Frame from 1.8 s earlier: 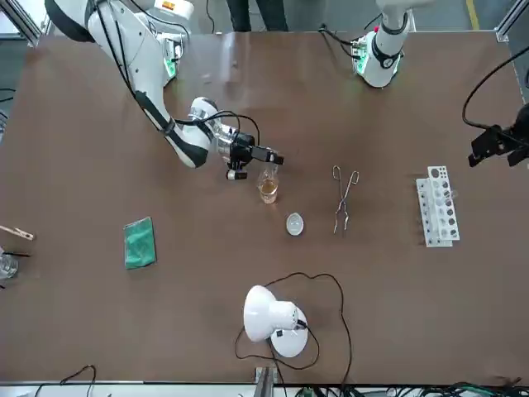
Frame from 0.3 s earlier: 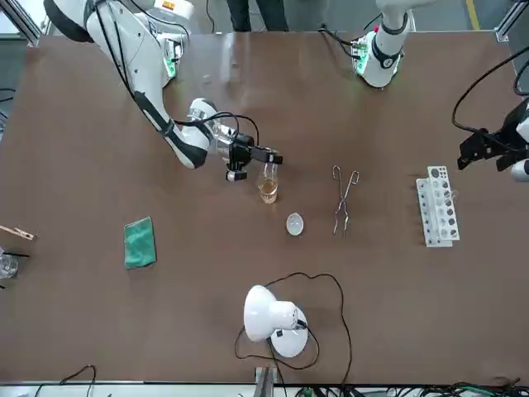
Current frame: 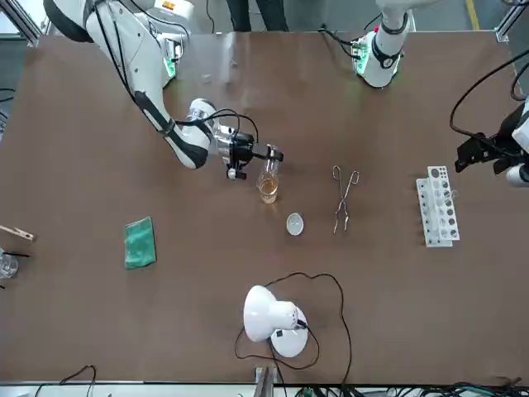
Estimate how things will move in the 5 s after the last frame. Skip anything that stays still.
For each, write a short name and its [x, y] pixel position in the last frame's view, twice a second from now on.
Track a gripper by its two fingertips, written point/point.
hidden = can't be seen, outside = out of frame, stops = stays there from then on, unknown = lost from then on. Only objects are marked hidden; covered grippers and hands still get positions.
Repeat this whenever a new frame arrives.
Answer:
empty clear glass beaker: [270, 165] [266, 166] [262, 172] [248, 175] [226, 176] [196, 175] [168, 171] [150, 171] [138, 173] [133, 173] [133, 172]
left gripper: [283, 156]/[278, 163] [279, 161]/[272, 169] [274, 165]/[266, 180] [260, 165]/[253, 183] [239, 166]/[233, 186] [209, 165]/[204, 185] [180, 161]/[177, 182] [162, 162]/[160, 181] [150, 166]/[148, 182] [145, 167]/[143, 182] [145, 167]/[144, 182]

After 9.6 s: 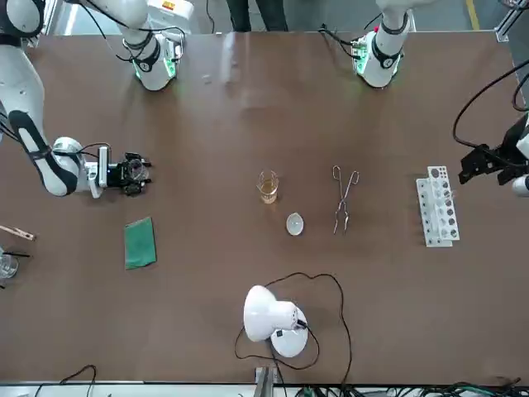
left gripper: [151, 165]/[151, 181] [151, 162]/[152, 183] [150, 160]/[152, 185] [150, 158]/[153, 187] [146, 157]/[151, 187] [144, 156]/[149, 186] [142, 153]/[146, 184] [135, 150]/[139, 181] [127, 148]/[131, 182] [126, 151]/[128, 187] [122, 158]/[119, 193]

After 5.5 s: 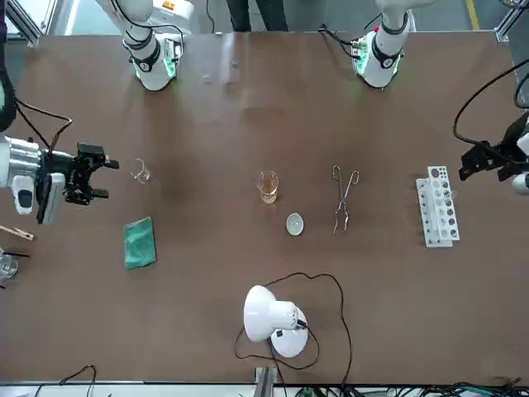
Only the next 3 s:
left gripper: [119, 165]/[109, 194] [116, 173]/[96, 192] [112, 174]/[88, 183] [106, 169]/[89, 175] [99, 165]/[90, 166] [82, 157]/[78, 155] [55, 147]/[51, 145]

